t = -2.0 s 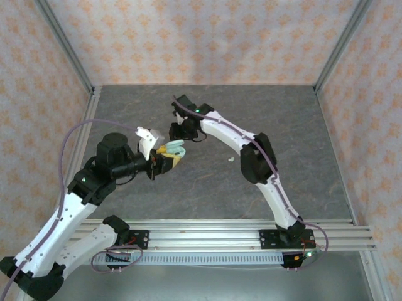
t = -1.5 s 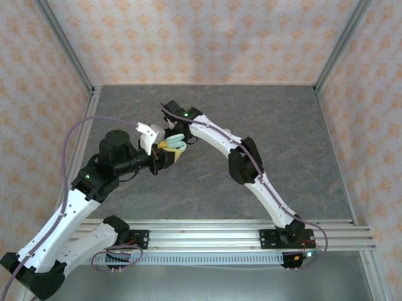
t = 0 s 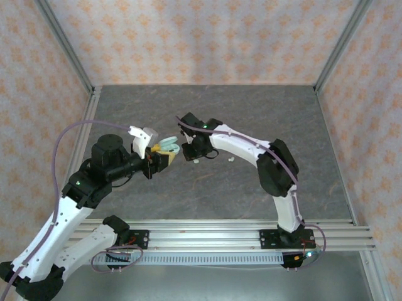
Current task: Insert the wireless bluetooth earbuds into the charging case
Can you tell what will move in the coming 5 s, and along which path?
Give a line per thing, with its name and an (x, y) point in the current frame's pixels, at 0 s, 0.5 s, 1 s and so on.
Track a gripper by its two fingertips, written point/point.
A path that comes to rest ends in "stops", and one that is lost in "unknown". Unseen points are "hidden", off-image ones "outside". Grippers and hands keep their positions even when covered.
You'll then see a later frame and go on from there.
mint green charging case: (169, 146) (170, 147) (170, 147) (170, 149) (170, 150) (169, 151) (168, 152) (168, 154) (168, 154) (168, 154) (171, 153)
mint green earbud: (196, 161) hidden hidden (190, 156) (188, 154) (188, 154) (188, 154) (188, 154) (189, 154) (190, 155) (196, 154)
robot's right gripper: (189, 157)/(194, 155) (192, 169)/(198, 172) (191, 159)/(196, 162) (190, 154)/(194, 157) (191, 152)/(196, 154) (185, 149)/(191, 150) (186, 151)/(192, 151) (186, 153)/(192, 154) (185, 151)/(191, 151) (186, 153)/(191, 153) (196, 155)/(197, 155)

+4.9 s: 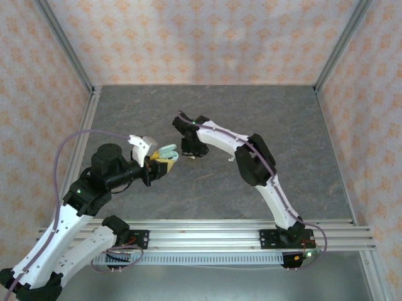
mint green charging case: (168, 154) (183, 149) (196, 146) (203, 146) (207, 148) stops
mint green earbud: (192, 157) (210, 145) (219, 145) (215, 149) (210, 150) stops
robot's left gripper: (166, 156)/(171, 161) (177, 148)/(181, 152) (197, 148)/(200, 153) (203, 145)/(206, 150) (209, 149)/(213, 155) stops
robot's right gripper: (192, 155)/(194, 155) (211, 136)/(212, 137) (223, 135)/(224, 136) (212, 146)/(213, 147) (210, 145)/(211, 146) (211, 148)/(213, 149) (209, 147)/(211, 148) (208, 145)/(209, 146) (206, 144)/(208, 144) (206, 145)/(209, 146) (207, 143)/(213, 145)

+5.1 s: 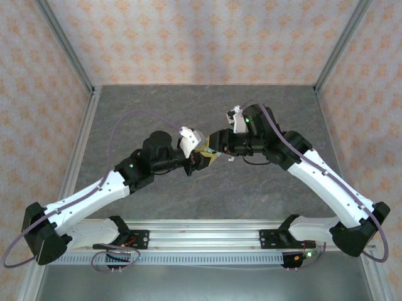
mint green charging case: (210, 148) (212, 147) (209, 149) (206, 151) (203, 153) (201, 154) (201, 154) (202, 154) (204, 153) (207, 149) (207, 149)
mint green earbud: (207, 149) (209, 149) (206, 150) (203, 153) (200, 155) (198, 156) (198, 156) (198, 156) (201, 154) (204, 151) (203, 150)
mint green earbud: (231, 159) (231, 159) (231, 159) (231, 159) (231, 159) (231, 159) (231, 159) (231, 160) hidden hidden (222, 154)
robot's left gripper: (211, 149)/(214, 154) (210, 148)/(214, 153) (206, 150)/(210, 155) (201, 153)/(205, 159) (199, 153)/(203, 159) (198, 155)/(202, 160) (198, 155)/(202, 160) (198, 156)/(202, 162) (202, 154)/(206, 159) (205, 150)/(209, 155) (204, 149)/(208, 155)
robot's right gripper: (208, 143)/(214, 145) (218, 139)/(225, 141) (239, 140)/(247, 143) (232, 156)/(237, 159) (230, 157)/(235, 159) (230, 154)/(235, 157) (230, 156)/(235, 159) (232, 158)/(234, 159) (238, 142)/(241, 142) (236, 155)/(238, 155) (226, 150)/(229, 149)

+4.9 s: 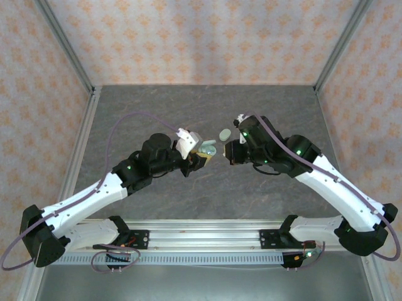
mint green charging case: (207, 149) (207, 149) (207, 149) (207, 149) (207, 149) (207, 149) (207, 149) (209, 147) (212, 145) (215, 141) (217, 141)
mint green earbud: (203, 150) (203, 150) (203, 150) (203, 150) (203, 151) (203, 151) (204, 151) (206, 149) (208, 147) (211, 144) (214, 143)
mint green earbud: (224, 154) (215, 152) (214, 151) hidden hidden hidden hidden hidden (216, 147) (219, 143) (222, 142)
robot's left gripper: (204, 149)/(208, 155) (205, 150)/(209, 155) (205, 150)/(209, 155) (205, 150)/(209, 156) (206, 150)/(210, 156) (206, 151)/(210, 156) (206, 151)/(210, 156) (206, 150)/(210, 156) (210, 147)/(213, 152) (213, 143)/(217, 149) (216, 142)/(220, 148)
robot's right gripper: (228, 149)/(230, 149) (219, 149)/(221, 148) (216, 146)/(218, 145) (215, 145)/(217, 145) (212, 148)/(217, 146) (210, 149)/(217, 146) (209, 149)/(218, 146) (215, 140)/(224, 137) (230, 127)/(245, 129) (226, 124)/(238, 132) (220, 129)/(228, 140)

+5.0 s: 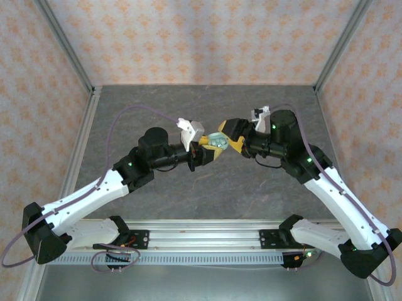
mint green charging case: (217, 141) (217, 139) (216, 138) (215, 137) stops
mint green earbud: (222, 142) (220, 140) (220, 140) (219, 139) stops
robot's left gripper: (216, 142)/(220, 148) (215, 141)/(219, 146) (213, 139)/(217, 144) (213, 139)/(217, 144) (213, 139)/(217, 144) (213, 138)/(217, 143) (211, 136)/(218, 144) (212, 137)/(219, 146) (212, 137)/(217, 146) stops
robot's right gripper: (220, 129)/(228, 140) (224, 131)/(229, 143) stops

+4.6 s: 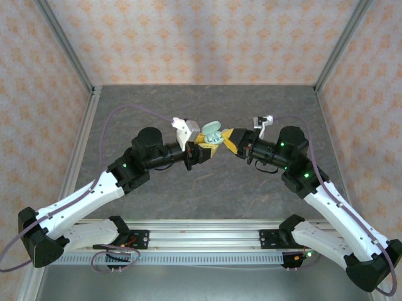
mint green charging case: (212, 134) (213, 135) (214, 136) (214, 137) (213, 140) (212, 140) (211, 139) (209, 141) (207, 144) (214, 162) (214, 163)
robot's left gripper: (213, 139)/(217, 145) (213, 141)/(216, 147) (213, 141)/(216, 148) (213, 143)/(216, 149) (211, 142)/(214, 148) (210, 141)/(214, 147) (210, 141)/(214, 147) (201, 136)/(211, 150) (177, 138)/(197, 156) (169, 145)/(190, 159) (157, 137)/(180, 147)
robot's right gripper: (223, 135)/(223, 138) (225, 133)/(227, 138) (226, 124)/(230, 131) (217, 121)/(223, 128) (219, 126)/(225, 132) (220, 131)/(226, 139) (213, 132)/(215, 137) (207, 132)/(208, 135) (211, 137)/(213, 140) (217, 156)/(219, 159) (220, 152)/(228, 160)

